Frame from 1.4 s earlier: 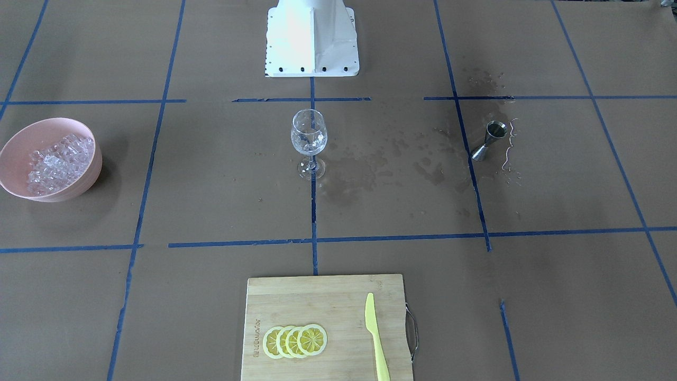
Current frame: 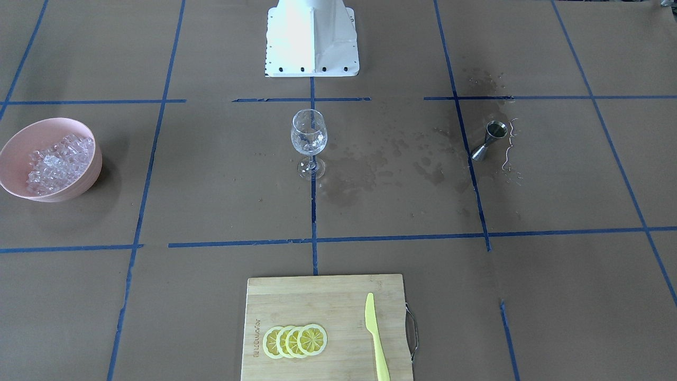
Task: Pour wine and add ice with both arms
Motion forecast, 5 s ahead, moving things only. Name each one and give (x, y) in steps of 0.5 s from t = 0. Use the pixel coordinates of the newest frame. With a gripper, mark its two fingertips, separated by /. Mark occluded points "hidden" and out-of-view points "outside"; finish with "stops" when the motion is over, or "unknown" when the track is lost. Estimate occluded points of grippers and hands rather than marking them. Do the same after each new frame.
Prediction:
robot's left gripper: outside outside outside outside/(638, 117) (623, 148)/(582, 129) (588, 149)/(547, 136) (563, 141)/(523, 132) (537, 131)/(498, 122) (517, 129)/(480, 120) (505, 136)/(469, 128) (506, 139)/(470, 132)

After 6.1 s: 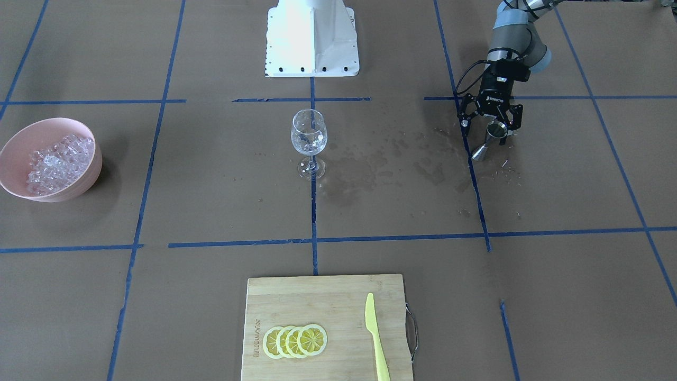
steel jigger: (488, 142) (488, 142) (488, 142) (488, 142) (488, 142) (488, 142) (488, 141) (489, 139) (491, 135) (460, 120) (426, 104)
robot's left gripper: (500, 145)/(467, 138) (507, 150)/(473, 143) (509, 152)/(477, 146) (503, 155)/(475, 150) (498, 155)/(474, 151) (497, 155)/(474, 150) (495, 155)/(475, 151) (489, 155)/(481, 153) (489, 150)/(482, 148) (473, 142)/(464, 139) (429, 124)/(421, 120)

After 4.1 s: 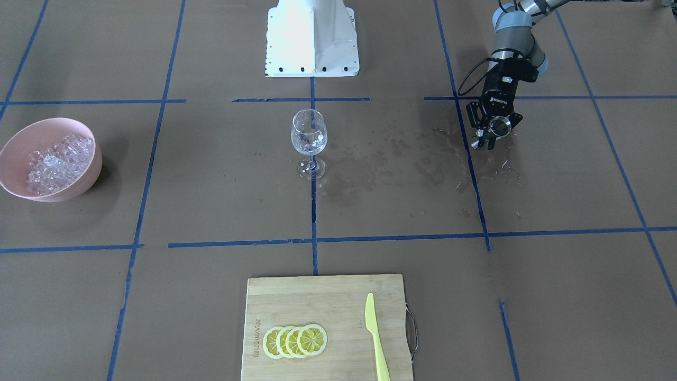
steel jigger: (491, 134) (457, 118) (422, 102) (390, 95) (358, 92) (347, 96) (336, 101) (334, 103) (337, 103) stops
robot's left gripper: (489, 150)/(481, 147) (468, 141)/(460, 138) (424, 121)/(416, 117) (380, 107)/(374, 101) (349, 109)/(344, 103) (334, 113)/(329, 107) (331, 118)/(325, 112) (333, 117)/(328, 112) (344, 120)/(339, 115) stops

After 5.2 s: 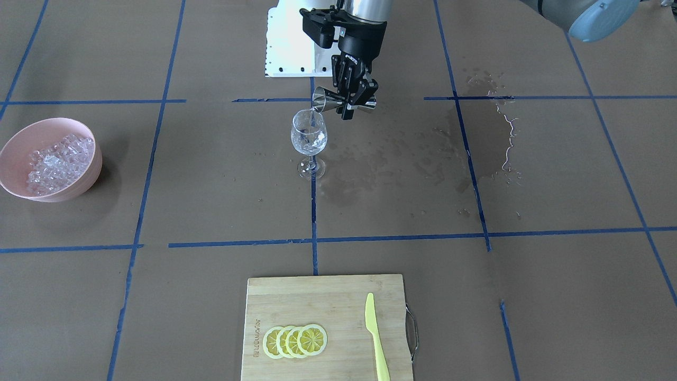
steel jigger: (343, 102) (345, 102) (348, 103) (346, 102) (342, 102) (342, 96) (353, 92) (401, 102) (440, 111) (466, 119) (493, 127)
robot's left gripper: (347, 119)/(342, 114) (351, 121)/(347, 116) (354, 121)/(350, 117) (352, 121)/(350, 117) (346, 121)/(345, 117) (344, 118)/(342, 114) (352, 108)/(349, 105) (401, 120)/(395, 116) (455, 131)/(446, 127) (514, 147)/(504, 143) (506, 146)/(497, 144)

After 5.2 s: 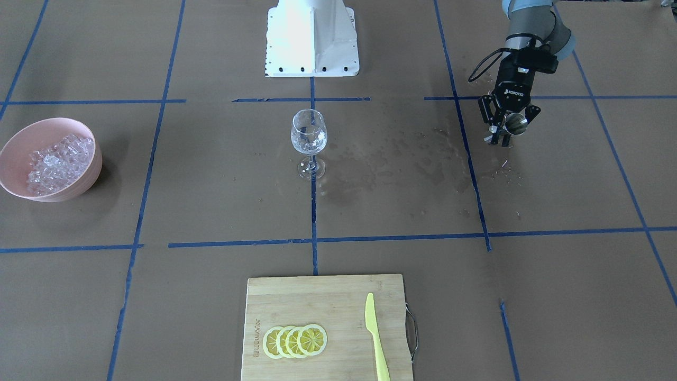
steel jigger: (505, 130) (499, 133) (493, 138) (491, 140) stops
robot's left gripper: (504, 147)/(496, 145) (499, 150)/(491, 148) (495, 154)/(487, 153) (493, 154)/(485, 153) (490, 156)/(482, 155) (490, 157)/(482, 156) (491, 158)/(483, 157) (493, 158)/(480, 156) (496, 157)/(478, 155) (517, 148)/(481, 144) (526, 139)/(489, 133)

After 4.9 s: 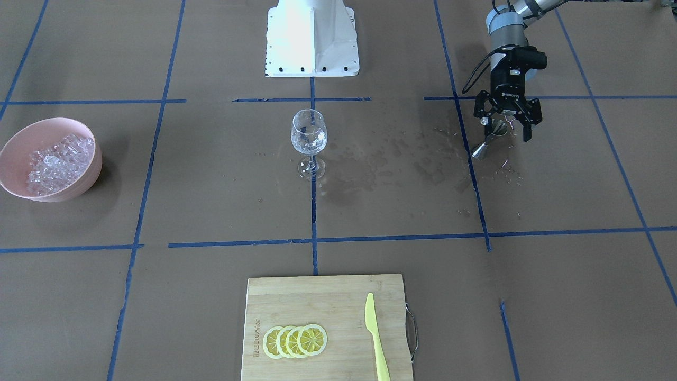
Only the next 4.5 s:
robot's left gripper: (526, 140)/(490, 135) (520, 126)/(482, 118) (513, 120)/(472, 109) (534, 154)/(488, 142) (602, 199)/(551, 184) outside/(647, 180) outside outside outside outside

